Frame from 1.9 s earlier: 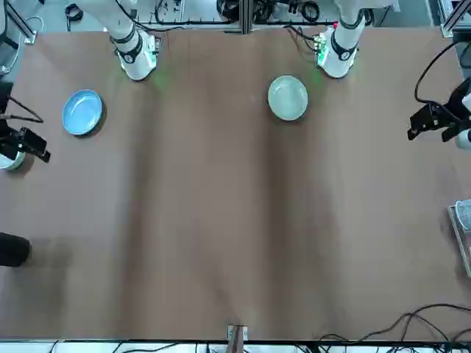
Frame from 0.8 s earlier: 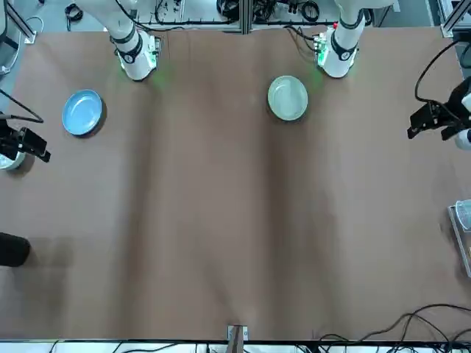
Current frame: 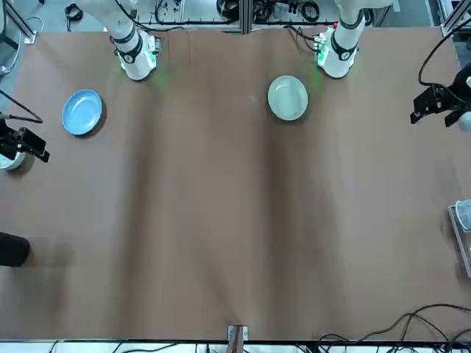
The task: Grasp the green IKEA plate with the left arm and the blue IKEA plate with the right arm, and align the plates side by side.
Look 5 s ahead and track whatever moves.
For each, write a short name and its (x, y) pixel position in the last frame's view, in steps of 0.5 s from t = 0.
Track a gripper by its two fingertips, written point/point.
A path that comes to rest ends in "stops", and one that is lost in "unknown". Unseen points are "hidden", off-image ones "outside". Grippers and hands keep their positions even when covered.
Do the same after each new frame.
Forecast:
blue plate: (82, 113) (82, 113) (82, 113) (82, 113) (82, 113) (82, 113) (82, 113) (82, 113) (82, 113) (86, 116) (100, 127)
green plate: (288, 98) (288, 98) (288, 98) (288, 98) (288, 98) (288, 98) (287, 98) (287, 99) (285, 106) (285, 125) (287, 142)
left gripper: (47, 160)/(14, 159) (46, 156)/(12, 155) (54, 151)/(21, 149) (60, 152)/(29, 148) (66, 149)/(33, 147) (70, 135)/(24, 147) (74, 127)/(31, 143) (77, 124)/(48, 136) (82, 124)/(63, 134) (89, 129)/(71, 140) (103, 140)/(85, 151)
right gripper: (412, 123)/(447, 126) (400, 111)/(432, 114) (370, 101)/(400, 103) (341, 94)/(366, 99) (314, 92)/(335, 98) (296, 110)/(312, 112) (286, 119)/(300, 119) (283, 121)/(294, 121) (282, 131)/(292, 130) (285, 151)/(295, 149) (287, 170)/(296, 167)

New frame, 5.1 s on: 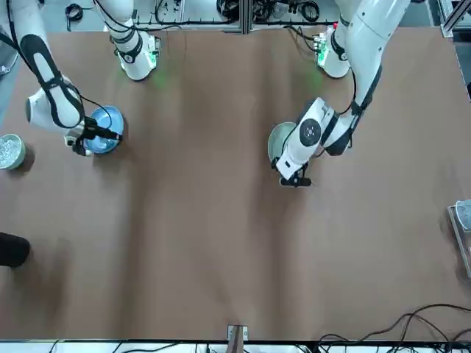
blue plate: (104, 129) (114, 133) (126, 137) (144, 139) (166, 141) (180, 142) (187, 142) (190, 143) stops
green plate: (288, 146) (290, 153) (292, 160) (293, 164) (291, 166) (280, 174) (273, 180) (263, 179) (252, 174) (246, 171) (246, 171)
left gripper: (107, 143)/(88, 154) (119, 150)/(101, 161) (132, 157)/(113, 167) (147, 160)/(128, 170) (168, 162)/(149, 172) (181, 165)/(163, 173) (187, 166)/(169, 174) stops
right gripper: (287, 174)/(297, 171) (284, 180)/(294, 177) (281, 184)/(291, 181) (276, 183)/(286, 179) (268, 182)/(278, 178) (258, 188)/(269, 183) (250, 186)/(261, 182) (242, 178)/(252, 175) (233, 166)/(243, 164) (227, 158)/(237, 158) (225, 157)/(236, 156)

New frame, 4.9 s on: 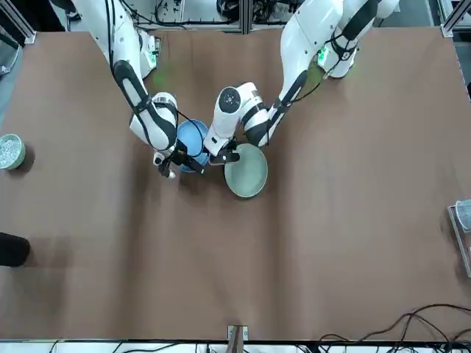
blue plate: (191, 146) (190, 150) (188, 160) (188, 162) (194, 164) (200, 167) (203, 168) stops
left gripper: (187, 168)/(171, 176) (192, 170)/(174, 177) (196, 171)/(179, 179) (196, 171)/(179, 179) (201, 174)/(183, 181) (205, 176)/(188, 183) (208, 177)/(191, 185) (210, 178)/(192, 186) (210, 179)/(192, 186) (211, 180)/(191, 186) (215, 184)/(189, 185)
right gripper: (224, 157)/(235, 157) (227, 157)/(239, 156) (247, 157)/(263, 154) (275, 170)/(296, 166) (301, 172)/(335, 175) (327, 168)/(364, 175) (361, 155)/(396, 157) (392, 139)/(425, 140) (403, 134)/(437, 137) (405, 136)/(440, 139) (405, 139)/(440, 142)

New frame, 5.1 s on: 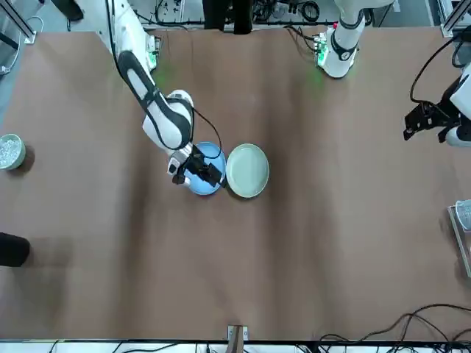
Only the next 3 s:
left gripper: (216, 185)/(188, 185) (205, 188)/(192, 197) (160, 194)/(148, 210) (114, 183)/(94, 191) (79, 168)/(52, 172) (64, 157)/(33, 159) (58, 149)/(25, 151)

